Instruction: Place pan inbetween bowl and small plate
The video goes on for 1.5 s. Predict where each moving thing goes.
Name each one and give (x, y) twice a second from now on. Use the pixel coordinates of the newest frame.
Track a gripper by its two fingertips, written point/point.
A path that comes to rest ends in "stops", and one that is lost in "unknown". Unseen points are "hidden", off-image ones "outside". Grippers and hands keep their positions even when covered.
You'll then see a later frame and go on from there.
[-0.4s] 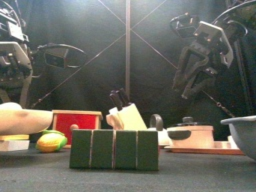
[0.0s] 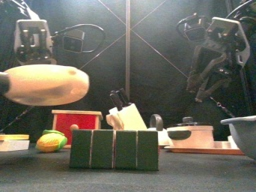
beige frying pan with dark handle: (42, 85) (118, 90) (170, 111) (183, 137)
white toy egg: hidden hidden (186, 107) (197, 128)
left gripper: (39, 90)/(46, 89) (104, 97)/(111, 95) (138, 121)/(146, 118) (149, 138)/(157, 135)
right gripper: (189, 91)/(198, 101) (216, 94)/(223, 106) (242, 103)/(247, 116) (247, 112)/(253, 124)

